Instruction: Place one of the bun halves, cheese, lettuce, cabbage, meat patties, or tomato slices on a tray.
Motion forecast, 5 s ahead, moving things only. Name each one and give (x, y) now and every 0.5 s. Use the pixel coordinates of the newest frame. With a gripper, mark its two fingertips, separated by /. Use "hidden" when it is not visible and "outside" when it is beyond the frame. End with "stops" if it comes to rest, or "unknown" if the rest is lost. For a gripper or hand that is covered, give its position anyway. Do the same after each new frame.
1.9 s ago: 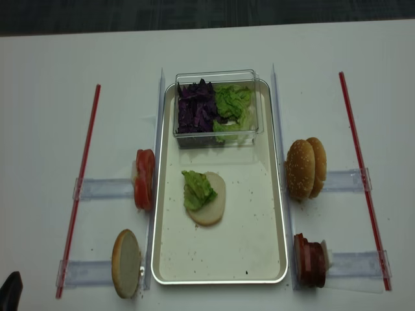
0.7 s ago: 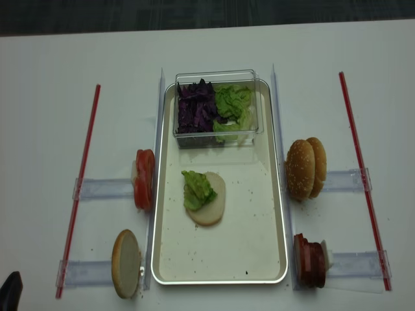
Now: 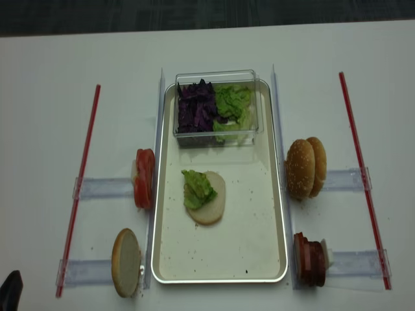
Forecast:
black robot gripper: (13, 273)/(18, 271) (0, 279)/(33, 265) (2, 250)/(48, 241) (6, 221)/(61, 216) (15, 190)/(70, 186) (26, 160)/(78, 157) (73, 161)/(124, 161) (121, 177)/(169, 179) (127, 174)/(174, 172) (133, 178)/(178, 173) (139, 184)/(182, 180)

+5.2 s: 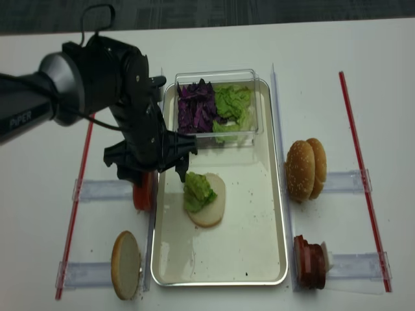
red tomato slice: (148, 181) (148, 180) (148, 180) (148, 180) (147, 180) (147, 179) (145, 178) (142, 175) (138, 171) (133, 171) (126, 170)
black robot gripper: (141, 187)/(183, 182) (142, 186)/(180, 184) (144, 186)/(169, 184) (145, 186)/(155, 185) (145, 185)/(153, 185) (143, 184)/(151, 183) (141, 181)/(149, 180) (138, 175)/(146, 175) (134, 172)/(143, 173) (129, 174)/(139, 175) (121, 174)/(131, 175)

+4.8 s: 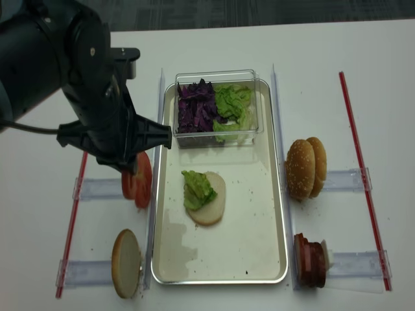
red tomato slice: (130, 170) (121, 171) (113, 166) (134, 153) (179, 118) (210, 88) (211, 112) (204, 162) (204, 172) (205, 181) (205, 186)
black robot gripper: (125, 174)/(135, 174) (115, 175)/(126, 176) (108, 170)/(118, 171) (129, 159)/(139, 159) (174, 127)/(183, 124) (206, 98)/(215, 92) (207, 121)/(215, 116) (202, 170)/(208, 166) (201, 179)/(208, 174) (201, 187)/(209, 183) (202, 192)/(209, 187)

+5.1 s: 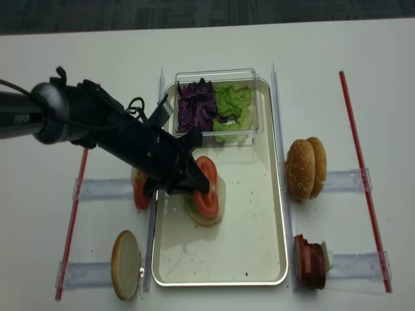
red tomato slice: (206, 187) (212, 194) (209, 191) (205, 189) (204, 189) (204, 188) (203, 188) (200, 191) stops
green lettuce leaf: (198, 192) (199, 193) (197, 192) (193, 191) (193, 192) (193, 191) (189, 191) (186, 190) stops
black robot gripper: (202, 192)/(209, 188) (208, 200)/(215, 196) (205, 197)/(213, 193) (199, 194)/(211, 188) (194, 195)/(210, 186) (192, 193)/(207, 182) (189, 188)/(200, 177) (186, 183)/(196, 172) (183, 175)/(192, 164) (180, 159)/(190, 148) (180, 121)/(190, 107)

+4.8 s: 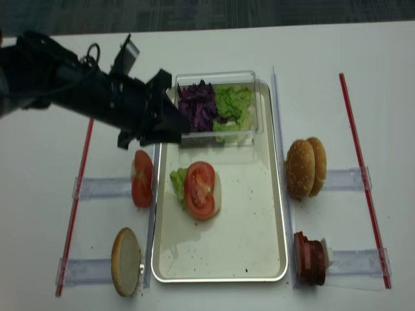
black robot gripper: (181, 141)/(191, 128) (179, 102)/(189, 86) (157, 109)/(170, 98) (105, 124)/(131, 120) (50, 127)/(90, 123) (33, 127)/(76, 121) (17, 178)/(70, 162) (0, 241)/(63, 212) (0, 267)/(52, 236) (6, 290)/(44, 260) (23, 304)/(43, 280)

